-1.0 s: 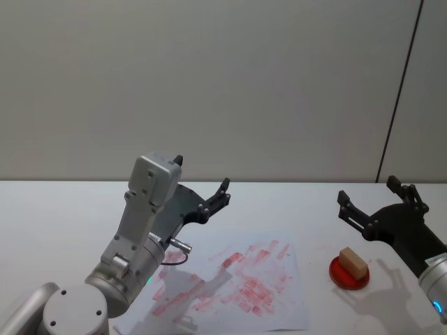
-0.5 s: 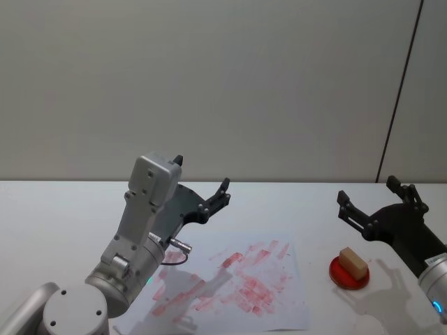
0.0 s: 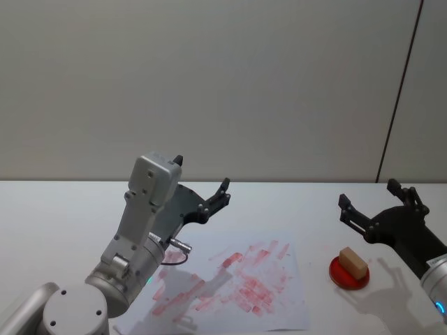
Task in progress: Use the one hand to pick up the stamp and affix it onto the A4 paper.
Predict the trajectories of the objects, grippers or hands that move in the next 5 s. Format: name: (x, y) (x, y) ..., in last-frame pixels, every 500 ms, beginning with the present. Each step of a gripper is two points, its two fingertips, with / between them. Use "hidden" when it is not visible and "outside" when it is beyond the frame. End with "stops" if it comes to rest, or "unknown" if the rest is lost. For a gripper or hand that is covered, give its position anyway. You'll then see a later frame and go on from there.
wooden block stamp: (353, 263) (353, 263) (353, 263) (353, 263) (353, 263) (352, 263) (345, 250) (320, 239) (290, 244) (272, 256) (267, 264)
robot's right gripper: (344, 200)/(389, 185) (351, 223)/(393, 206) (348, 245)/(387, 226) (342, 257)/(379, 238) (341, 263)/(370, 248) (346, 265)/(357, 258) (346, 253)/(354, 248) (318, 238)/(326, 232) (285, 246)/(292, 240) (267, 258)/(275, 252) (264, 267)/(271, 261)

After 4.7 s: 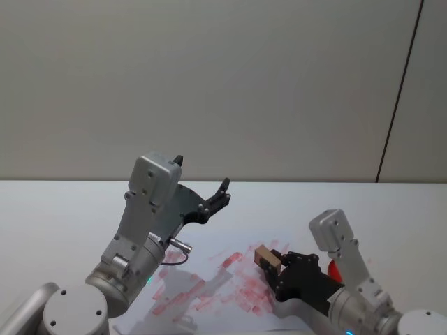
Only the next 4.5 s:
wooden block stamp: (267, 260) (266, 266) (266, 268) (269, 247) (291, 220) (315, 227) (338, 241) (348, 250) (349, 256) (350, 259)
robot's right gripper: (265, 262)/(272, 256) (263, 269)/(271, 263) (263, 273)/(270, 267) (264, 256)/(272, 251) (288, 219)/(297, 214) (321, 226)/(329, 221) (340, 242)/(349, 237) (347, 257)/(355, 253) (341, 260)/(359, 251) (332, 238)/(368, 222)

